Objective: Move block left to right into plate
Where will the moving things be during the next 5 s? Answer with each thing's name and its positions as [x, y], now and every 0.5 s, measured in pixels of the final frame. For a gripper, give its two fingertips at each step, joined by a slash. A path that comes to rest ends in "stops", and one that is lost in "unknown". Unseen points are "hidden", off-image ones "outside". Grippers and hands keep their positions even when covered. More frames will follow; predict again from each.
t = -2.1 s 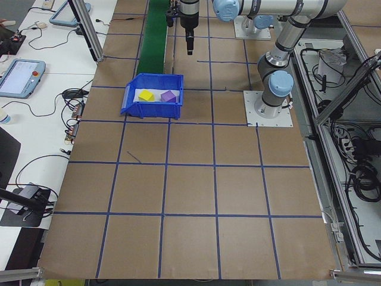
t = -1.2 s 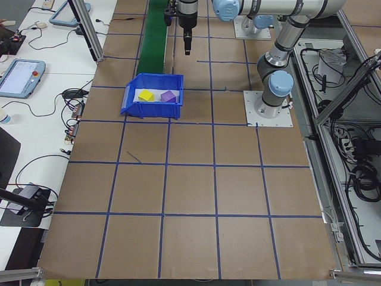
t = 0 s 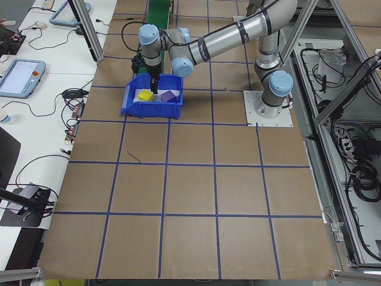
yellow block: [146, 97] [146, 97] [146, 97] [146, 97] [146, 97] [146, 97] [147, 97] [147, 97] [147, 97] [145, 90] [142, 80]
robot's left gripper: [156, 93]/[158, 80] [158, 94]/[159, 81] [164, 98]/[165, 85] [160, 97]/[162, 84] [151, 96]/[153, 84] [141, 96]/[145, 84] [137, 98]/[144, 86] [139, 99]/[148, 88] [147, 100]/[153, 93] [147, 98]/[150, 94] [142, 77]/[146, 73]

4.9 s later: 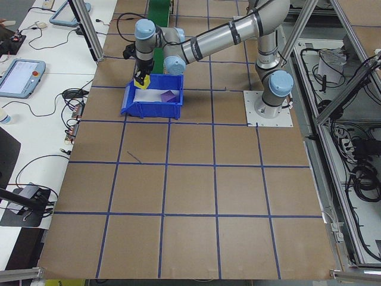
yellow block: [142, 82] [144, 68] [146, 55] [148, 57] [149, 58] [149, 54] [150, 50] [151, 47] [151, 43] [152, 39] [152, 36]
robot's left gripper: [142, 81]/[146, 77] [145, 53]/[149, 49] [145, 58]/[152, 51] [147, 64]/[155, 54] [147, 59]/[156, 50] [146, 75]/[156, 65] [150, 88]/[161, 78] [156, 93]/[168, 83] [159, 95]/[170, 86] [162, 98]/[173, 88] [164, 99]/[173, 92]
robot's right gripper: outside outside outside outside outside [186, 5]/outside [187, 9]/outside [188, 12]/[189, 2] [177, 7]/outside [164, 4]/outside [160, 4]/[166, 0]

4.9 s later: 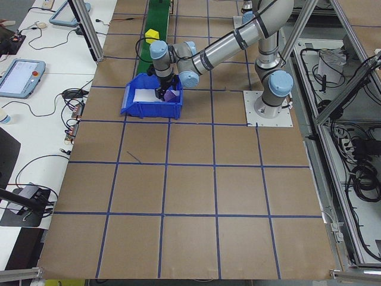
yellow block: [152, 36] [152, 33] [153, 30] hidden hidden hidden hidden hidden [155, 13] [156, 10] [156, 8]
purple block: [168, 98] [167, 97] [159, 90] [156, 80] [155, 69] [154, 57] [154, 54] [154, 52] [154, 51] [155, 47] [155, 44]
robot's left gripper: [164, 99]/[173, 91] [162, 99]/[168, 95] [154, 91]/[159, 87] [143, 55]/[148, 51] [149, 47]/[153, 42] [148, 54]/[155, 45] [147, 57]/[154, 47] [153, 54]/[159, 45] [179, 56]/[183, 46] [189, 54]/[193, 43] [184, 50]/[187, 40]
robot's right gripper: [161, 4]/outside [162, 5]/[166, 3] [162, 6]/[166, 4] [162, 6]/[166, 4] [161, 6]/[167, 4] [161, 6]/[166, 5] [160, 6]/[164, 5] stops

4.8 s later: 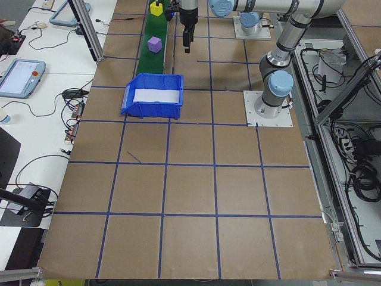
purple block: [155, 45] [155, 42] [155, 38] [156, 35] [156, 32] [157, 29] [157, 25] [157, 22] [158, 19] [158, 17] [158, 14]
robot's left gripper: [187, 52]/[191, 42] [181, 48]/[184, 37] [182, 48]/[185, 36] [183, 47]/[185, 35] stops
robot's right gripper: [158, 7]/[162, 6] [156, 7]/[160, 7] [155, 10]/[157, 10] [157, 6]/[159, 6] outside outside outside outside outside outside outside

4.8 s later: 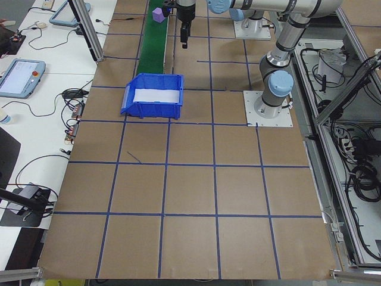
purple block: [158, 15] [159, 12] [159, 9] [159, 7] [160, 4] hidden hidden hidden hidden hidden hidden
robot's right gripper: outside outside outside [161, 1]/[165, 1] [156, 3]/[161, 3] [156, 4]/[160, 4] [160, 9]/[163, 8] [161, 1]/[163, 0] outside outside outside

